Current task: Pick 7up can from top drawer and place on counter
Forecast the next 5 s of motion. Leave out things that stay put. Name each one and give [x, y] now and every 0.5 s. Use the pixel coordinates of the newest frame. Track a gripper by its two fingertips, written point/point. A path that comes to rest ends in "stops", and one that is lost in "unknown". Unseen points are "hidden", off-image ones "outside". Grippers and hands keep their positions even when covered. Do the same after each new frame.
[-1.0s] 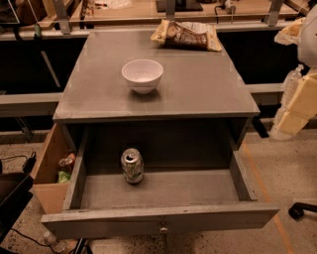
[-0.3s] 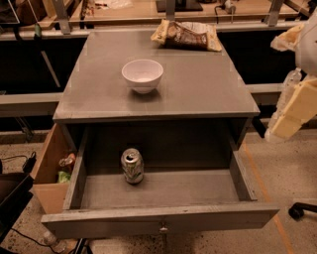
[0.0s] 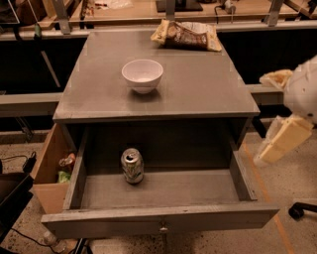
robot gripper: [261, 80]/[255, 162] [241, 107]/[228, 179] [232, 115]/[215, 185] [223, 116]/[207, 184] [196, 124]/[184, 184] [174, 129]/[163, 182] [155, 133]/[144, 184] [142, 137]/[132, 182] [128, 147]/[122, 173] [127, 147]/[122, 169] [129, 146]/[124, 167]

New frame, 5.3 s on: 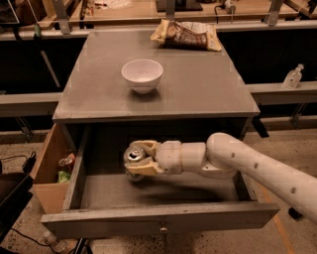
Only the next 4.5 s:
7up can: [135, 164] [160, 147] [184, 123] [201, 84] [206, 63] [204, 57] [203, 65] [202, 72] [201, 75] [199, 76]
robot gripper: [130, 144]/[125, 166] [157, 127]/[150, 149] [184, 99]/[174, 122] [204, 58]/[191, 80] [208, 36]/[195, 58] [205, 31]/[193, 52] [203, 41]/[192, 59] [201, 50]/[192, 66] [200, 54]/[190, 70] [199, 54]/[188, 71]

